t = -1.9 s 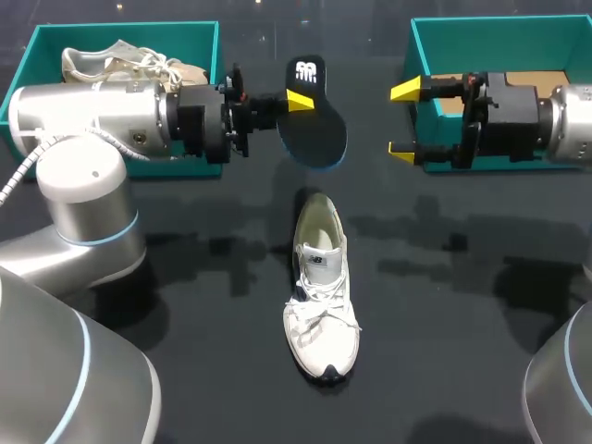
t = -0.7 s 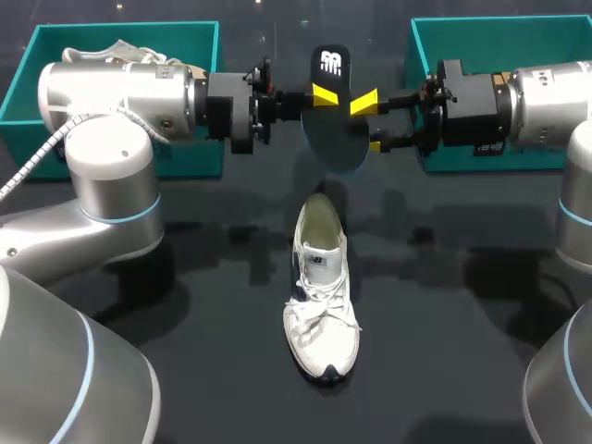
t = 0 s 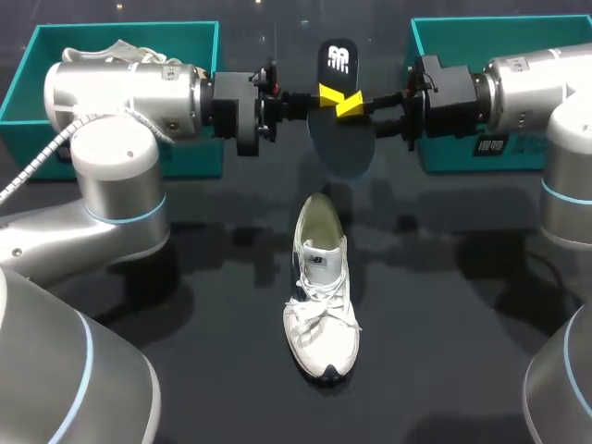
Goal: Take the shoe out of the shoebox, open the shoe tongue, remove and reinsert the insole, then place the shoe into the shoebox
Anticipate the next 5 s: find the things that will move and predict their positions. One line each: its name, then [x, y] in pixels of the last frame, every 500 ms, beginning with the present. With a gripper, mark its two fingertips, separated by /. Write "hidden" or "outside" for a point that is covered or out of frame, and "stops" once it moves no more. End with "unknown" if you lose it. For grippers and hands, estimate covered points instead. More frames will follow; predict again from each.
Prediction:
black insole: [340, 112] [342, 114] [348, 109] [354, 105] [362, 103] [368, 110] [366, 120] [359, 124] [346, 131] [332, 141] [326, 145]
robot's left gripper: [343, 104]/[343, 107] [344, 106]/[344, 108] [334, 102]/[331, 123] [320, 89]/[309, 136] [308, 113]/[294, 165] [304, 115]/[287, 170] [289, 131]/[274, 180] [282, 165]/[268, 205] [277, 178]/[264, 221] [276, 197]/[262, 236] [283, 199]/[275, 238]
robot's right gripper: [335, 114]/[337, 129] [336, 122]/[336, 126] [338, 123]/[338, 125] [342, 123]/[342, 126] [360, 109]/[360, 112] [362, 117]/[362, 119] [359, 135]/[359, 137] [350, 141]/[350, 143] [343, 145]/[343, 146] [324, 157]/[324, 158] [320, 165]/[320, 166]

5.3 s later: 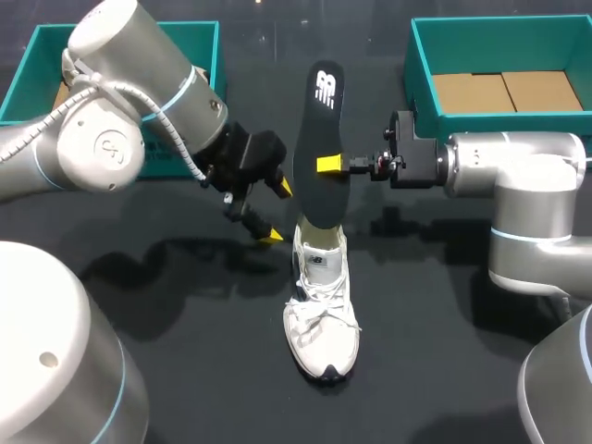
black insole: [322, 148] [321, 151] [320, 154] [319, 156] [323, 158] [328, 159] [327, 170] [325, 183] [326, 183] [324, 191] [322, 200]
robot's left gripper: [286, 201]/[278, 240] [290, 210]/[280, 250] [291, 214]/[281, 255] [291, 212]/[282, 253] [293, 218]/[286, 259] stops
robot's right gripper: [317, 166]/[317, 167] [312, 175]/[312, 175] [312, 180]/[312, 180] [312, 180]/[312, 180] [310, 184]/[311, 184] [320, 184]/[320, 183] [320, 198]/[320, 197] [317, 211]/[317, 211] [318, 211]/[318, 210] [320, 229]/[320, 228] [318, 233]/[318, 233]

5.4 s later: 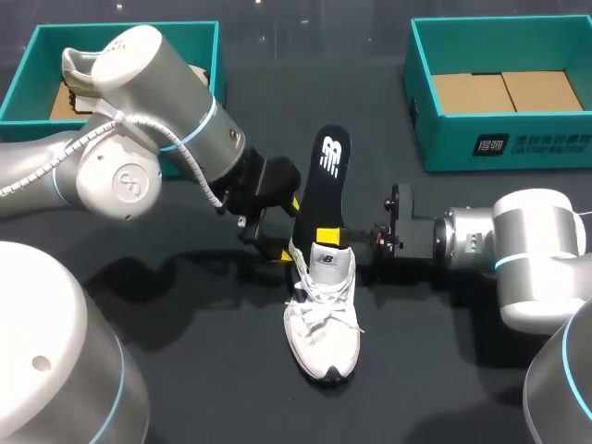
black insole: [321, 206] [322, 216] [321, 215] [318, 211] [317, 209] [317, 209] [318, 210] [321, 217] [328, 238] [327, 244] [326, 249]
robot's right gripper: [316, 238]/[316, 238] [315, 249]/[315, 249] [314, 248]/[314, 245] [313, 241]/[313, 236] [314, 234]/[315, 228] [319, 227]/[320, 221] [310, 215]/[311, 209] [308, 217]/[309, 216] [317, 243]/[317, 242] [304, 239]/[304, 235] [303, 221]/[303, 220]

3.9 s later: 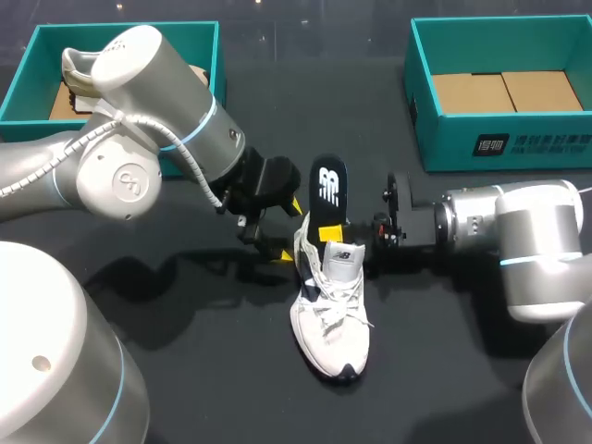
black insole: [328, 237] [327, 242] [326, 248] [326, 258] [326, 268] [326, 270] [328, 279] [328, 280] [328, 285] stops
robot's right gripper: [318, 236]/[318, 236] [306, 244]/[305, 240] [302, 224]/[302, 221] [311, 239]/[311, 238] [306, 245]/[304, 240] [304, 230]/[303, 226] [310, 245]/[310, 245] [304, 234]/[303, 227] [309, 226]/[309, 225] [306, 235]/[305, 230] [307, 221]/[307, 220]

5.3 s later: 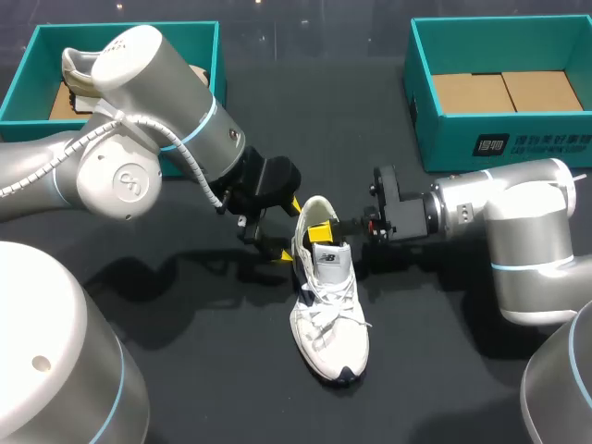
robot's left gripper: [295, 219]/[288, 260] [294, 218]/[285, 259] [284, 213]/[274, 254] [261, 201]/[246, 241] [235, 174]/[215, 212] [219, 166]/[191, 200] [216, 161]/[185, 194] [182, 146]/[142, 173] [173, 138]/[131, 163] [167, 131]/[126, 156] [168, 131]/[127, 155]
robot's right gripper: [308, 237]/[308, 236] [306, 231]/[307, 223] [314, 217]/[317, 209] [336, 193]/[342, 188] [362, 176]/[370, 176] [374, 174]/[382, 175] [369, 185]/[369, 185] [343, 202]/[343, 202] [321, 205]/[321, 205] [317, 224]/[317, 224] [322, 223]/[322, 223]

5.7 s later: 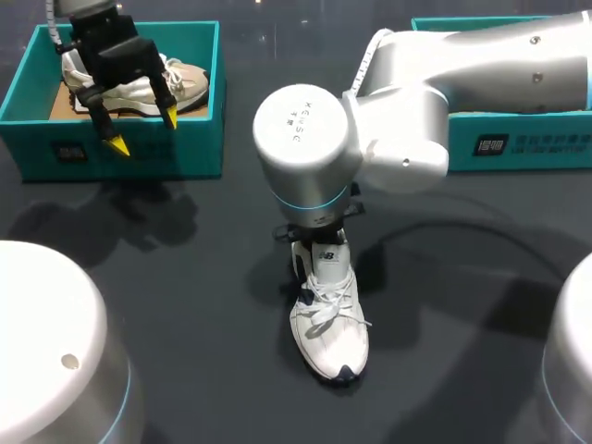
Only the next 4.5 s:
robot's right gripper: [321, 243]/[321, 243] [329, 231]/[329, 231] [326, 245]/[327, 245] [330, 246]/[330, 246] [323, 255]/[323, 255] [326, 242]/[326, 242] [322, 256]/[332, 254] [303, 256]/[338, 248] [298, 256]/[348, 245] [300, 256]/[351, 247]

